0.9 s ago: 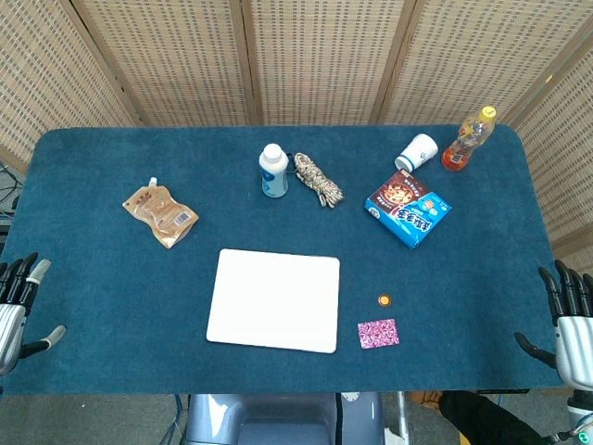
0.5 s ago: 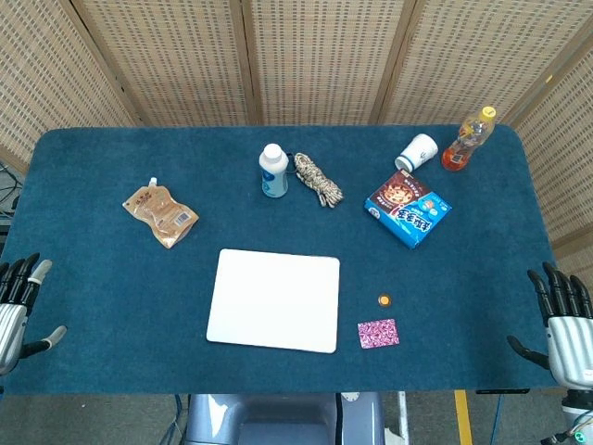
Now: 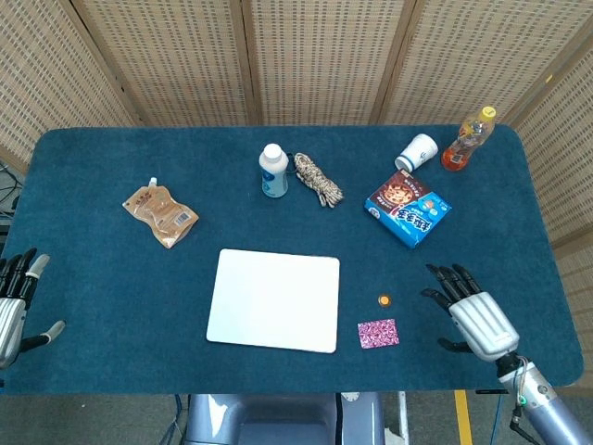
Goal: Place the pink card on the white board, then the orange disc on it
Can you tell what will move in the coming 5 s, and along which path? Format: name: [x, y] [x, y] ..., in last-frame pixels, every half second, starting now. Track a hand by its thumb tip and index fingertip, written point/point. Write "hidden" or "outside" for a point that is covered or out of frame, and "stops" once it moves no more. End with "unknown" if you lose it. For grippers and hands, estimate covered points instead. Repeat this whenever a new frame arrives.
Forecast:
pink patterned card: [378, 334] [378, 334] [378, 334] [379, 335] [377, 337] [354, 320] [313, 305] [301, 295] stops
left robot hand: [63, 323]/[47, 256] [66, 322]/[51, 255] [66, 322]/[52, 256] [67, 322]/[52, 255] [67, 322]/[53, 255] [66, 321]/[52, 254] [63, 316]/[48, 249] [63, 315]/[49, 248] [69, 319]/[57, 252] stops
right robot hand: [439, 341]/[423, 292] [405, 352]/[381, 307] [398, 350]/[378, 312] [392, 348]/[375, 313] [388, 348]/[372, 316] [372, 332]/[353, 300] [325, 317]/[315, 290] [320, 311]/[303, 272] [372, 305]/[359, 268] [385, 311]/[374, 283] [387, 310]/[378, 288]

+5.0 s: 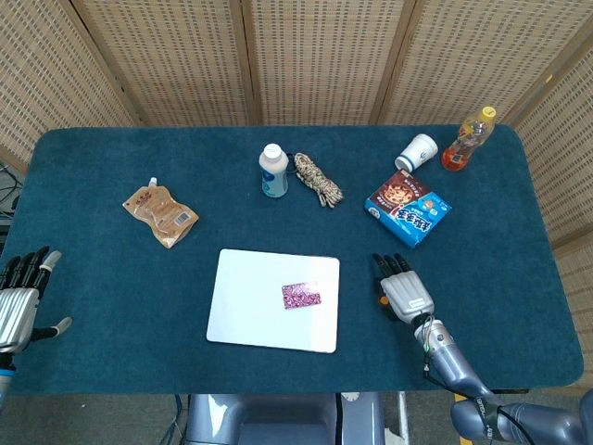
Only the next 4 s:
small orange disc: [385, 300] [385, 300] [383, 299] [382, 300] [376, 297] [351, 289] [309, 295] [299, 295] [300, 295]
right robot hand: [387, 310]/[378, 288] [387, 307]/[379, 291] [385, 305]/[380, 291] [385, 306]/[380, 292] [379, 303]/[375, 288] [353, 296]/[349, 280] [313, 301]/[305, 286] [304, 302]/[294, 282] [309, 307]/[293, 273]

